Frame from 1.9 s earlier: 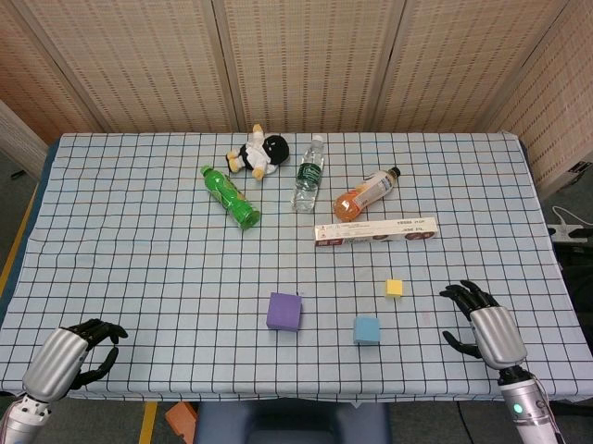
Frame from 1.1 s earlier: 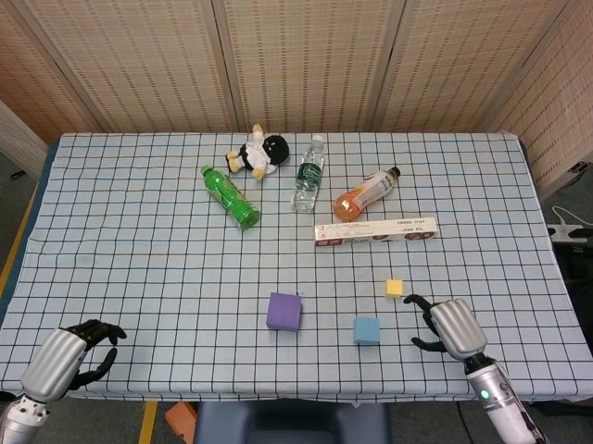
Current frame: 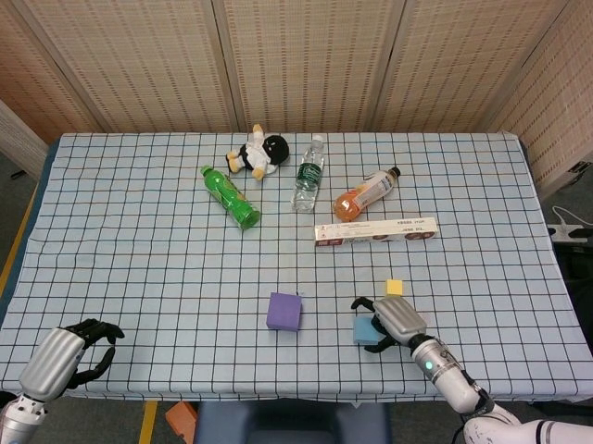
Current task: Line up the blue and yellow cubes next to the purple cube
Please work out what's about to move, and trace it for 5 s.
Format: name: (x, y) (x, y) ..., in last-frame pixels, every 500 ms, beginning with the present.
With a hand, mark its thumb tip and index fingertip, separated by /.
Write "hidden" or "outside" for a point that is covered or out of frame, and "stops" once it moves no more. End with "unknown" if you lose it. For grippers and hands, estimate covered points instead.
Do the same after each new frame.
blue cube: (367, 331) (368, 331) (358, 327) (343, 323) (332, 321) (327, 318) (322, 316) (317, 315) stops
right robot hand: (365, 348)/(352, 308) (364, 346)/(356, 316) (355, 339)/(350, 312) (340, 336)/(335, 309) (329, 333)/(325, 307) (325, 331)/(320, 304) (319, 329)/(314, 302) (314, 327)/(310, 301) (312, 328)/(307, 298) (316, 328)/(306, 285) (318, 328)/(306, 278)

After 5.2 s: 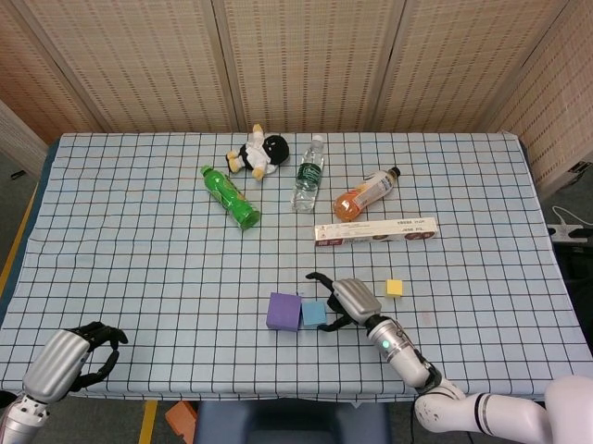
right robot hand: (318, 327)/(307, 277) (336, 306)/(326, 285) (339, 303)/(328, 298) (337, 307)/(327, 311) (334, 313)/(324, 319) (332, 314)/(323, 317) (350, 309)/(342, 294) (383, 303)/(376, 268) (394, 305)/(390, 276) (396, 304)/(392, 278) (396, 299)/(395, 280)

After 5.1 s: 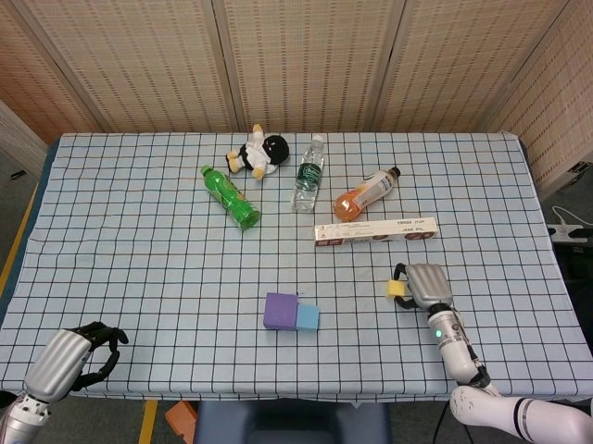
yellow cube: (396, 290) (380, 292) (348, 306) (334, 316) (330, 318) stops
right robot hand: (397, 298)/(396, 280) (382, 300)/(380, 283) (352, 314)/(348, 296) (338, 323)/(334, 305) (334, 324)/(330, 307) (334, 326)/(329, 304) (339, 330)/(331, 300) (352, 321)/(345, 311) (356, 318)/(349, 320) (352, 322)/(345, 325) (350, 323)/(343, 327)

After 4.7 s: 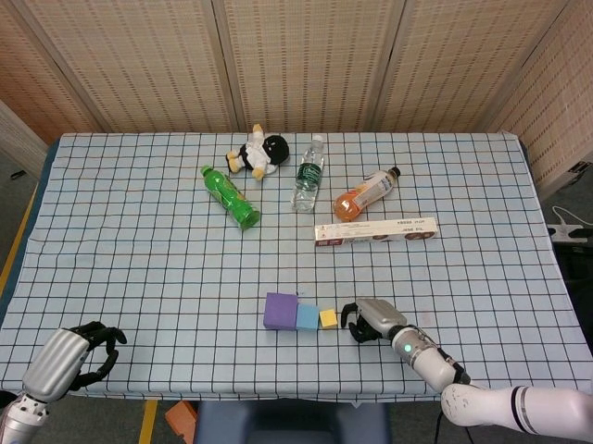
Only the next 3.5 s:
right robot hand: (350, 324)/(343, 327) (350, 323)/(342, 326) (348, 323)/(340, 326) (346, 324)/(337, 327) (344, 322)/(335, 326) (343, 321)/(335, 325) (363, 314)/(355, 309) (391, 304)/(384, 286)

